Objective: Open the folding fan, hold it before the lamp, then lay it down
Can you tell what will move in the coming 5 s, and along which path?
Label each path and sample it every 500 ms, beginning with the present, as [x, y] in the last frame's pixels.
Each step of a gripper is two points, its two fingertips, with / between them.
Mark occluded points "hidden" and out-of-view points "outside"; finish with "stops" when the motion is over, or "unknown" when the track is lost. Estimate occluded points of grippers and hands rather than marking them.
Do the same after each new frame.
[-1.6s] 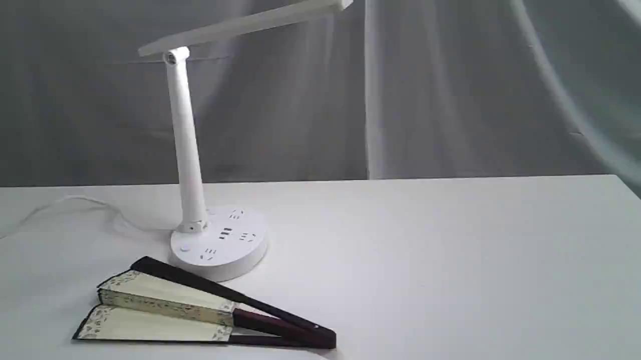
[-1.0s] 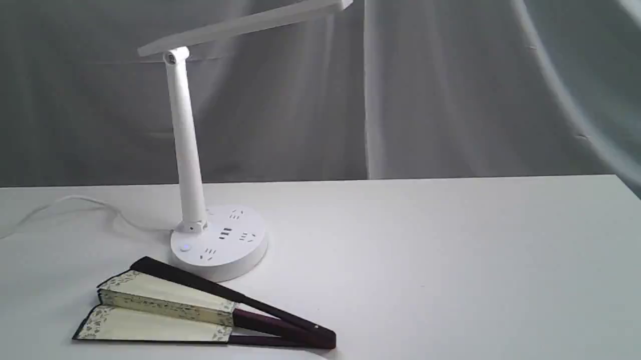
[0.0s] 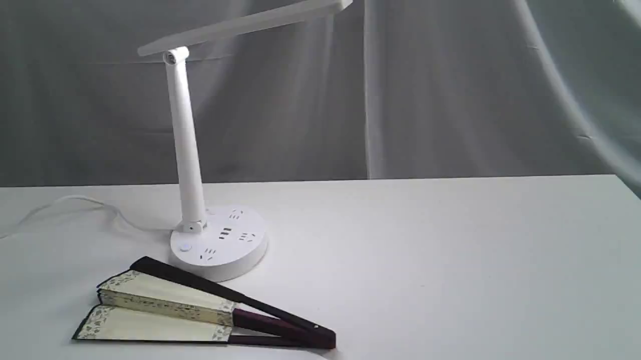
robot's left gripper: outside outside outside outside outside outside [62, 220]/[62, 220] [64, 225]/[65, 225] [65, 227]/[65, 227] [63, 234]/[63, 234] [29, 224]/[29, 224]
robot's right gripper: outside outside [619, 264]/[619, 264] [557, 288]/[557, 288] [543, 250]/[543, 250] [584, 230]/[584, 230] [551, 208]/[551, 208] [524, 261]/[524, 261] [557, 267]/[557, 267] [580, 287]/[580, 287] [541, 233]/[541, 233]

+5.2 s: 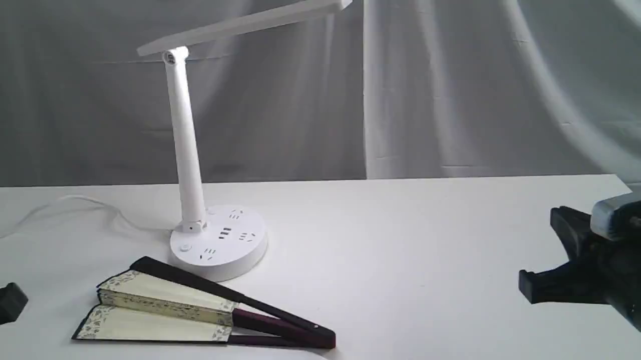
cream folding fan with maroon ribs: [192, 308] [192, 308] [192, 308] [192, 308] [192, 308] [192, 308] [191, 308] [190, 307] [190, 302] [186, 291] [181, 262]
robot's left gripper: outside [3, 263]/[4, 263] [40, 289]/[68, 248] [105, 319]/[124, 278] [121, 324]/[141, 284] [124, 326]/[145, 286] [126, 327]/[148, 287] [136, 331]/[156, 290] [145, 336]/[158, 293] [145, 323]/[148, 278] [147, 327]/[149, 282]
robot's right gripper: [548, 208]/[548, 208] [484, 226]/[484, 226] [378, 236]/[397, 245] [339, 240]/[359, 251] [286, 267]/[306, 278] [272, 287]/[292, 293] [269, 296]/[285, 302] [273, 301]/[278, 303] [275, 297]/[278, 298] [267, 272]/[269, 274] [264, 243]/[265, 245]

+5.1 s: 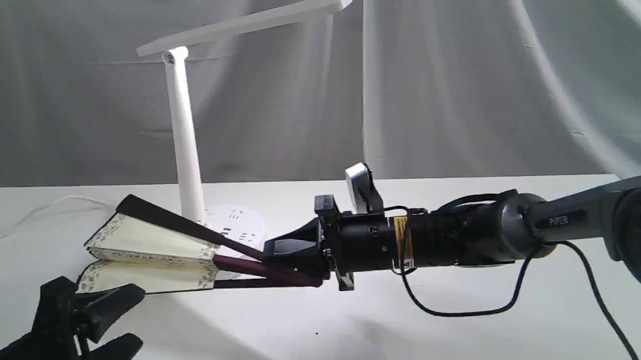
cream folding fan with maroon ribs: [180, 255] [147, 240] [125, 241] [122, 226] [121, 223] [120, 221] [119, 224] [118, 228] [117, 232] [143, 253] [168, 263]
robot's left gripper: [146, 325]/[147, 279] [131, 313]/[129, 267] [136, 274]/[128, 229] [133, 262]/[127, 231] [130, 243]/[130, 241] [133, 249]/[131, 237] [123, 253]/[118, 226] [109, 242]/[106, 230] [112, 239]/[112, 236] [129, 244]/[129, 242] [159, 258]/[159, 257]
robot's right gripper: [263, 239]/[265, 242] [240, 224]/[241, 226] [221, 222]/[222, 224] [220, 215]/[221, 217] [220, 213]/[221, 216] [220, 220]/[222, 223] [219, 221]/[221, 224] [210, 226]/[211, 229] [210, 235]/[212, 237] [207, 234]/[217, 247] [219, 232]/[231, 248]

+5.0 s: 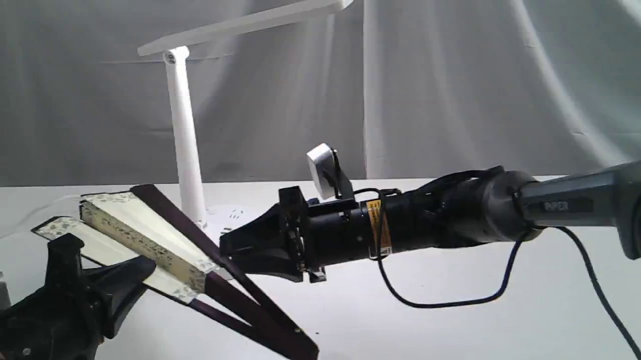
cream folding fan with maroon ribs: [168, 263] [194, 292] [224, 260] [229, 265] [229, 268] [229, 268] [229, 268] [232, 270] [236, 278] [238, 280] [235, 275]
robot's left gripper: [159, 258]/[159, 257] [187, 281]/[187, 280] [216, 254]/[216, 253] [222, 262]/[222, 260] [224, 265]/[224, 264] [224, 265]/[224, 264] [224, 265]/[224, 264] [224, 266]/[225, 265] [230, 278]/[230, 277] stops
robot's right gripper: [219, 232]/[231, 248] [260, 216]/[274, 237] [299, 204]/[309, 221] [359, 219]/[365, 226] [402, 180]/[410, 183] [489, 163]/[490, 164] [499, 158]/[499, 158] outside [455, 165]/[455, 165] [391, 196]/[403, 210] [301, 229]/[315, 249]

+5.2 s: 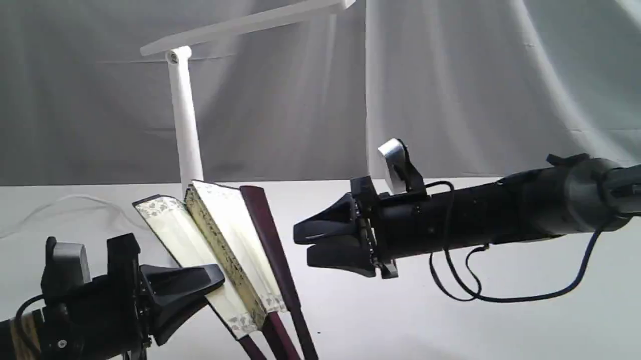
cream folding fan with maroon ribs: [233, 272] [237, 255] [239, 265] [240, 274] [242, 276] [249, 276] [251, 275] [251, 273] [254, 266] [266, 255] [285, 244]
robot's left gripper: [228, 272]/[228, 271] [232, 247]/[232, 246] [237, 266]/[237, 265] [235, 273]/[235, 272] [235, 273]/[235, 271] [244, 271]/[244, 270] [244, 270]/[244, 269] [244, 270]/[245, 269] [243, 268]/[243, 267] [239, 261]/[239, 260] [237, 256]/[237, 255]
robot's right gripper: [293, 224]/[306, 245] [273, 223]/[286, 246] [274, 223]/[286, 244] [275, 231]/[287, 251] [275, 236]/[288, 255] [276, 238]/[288, 257] [278, 253]/[292, 271] [281, 252]/[286, 259] [279, 242]/[283, 247] [311, 218]/[314, 224] [342, 199]/[344, 205]

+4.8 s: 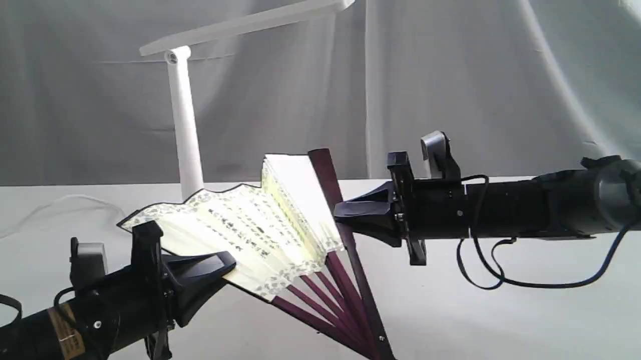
cream folding fan with maroon ribs: [279, 248] [293, 237] [309, 223] [305, 204] [301, 200] [301, 200] [303, 193] [306, 181] [311, 172] [296, 144] [286, 131]
robot's left gripper: [237, 257]/[237, 256] [246, 256]/[246, 254] [267, 257]/[267, 256] [258, 232]/[258, 231] [236, 238]/[236, 236] [248, 243]/[248, 242] [249, 241]/[249, 240] [253, 230]/[253, 229] [260, 215]/[260, 213] [245, 189]/[245, 188] [236, 173]/[236, 171]
robot's right gripper: [333, 204]/[336, 210] [359, 193]/[361, 199] [397, 182]/[399, 188] [435, 168]/[436, 175] [450, 169]/[451, 175] [455, 167]/[456, 174] [462, 161]/[462, 168] [464, 150]/[465, 157] [473, 144]/[473, 150] [473, 115]/[473, 122] [472, 102]/[472, 109]

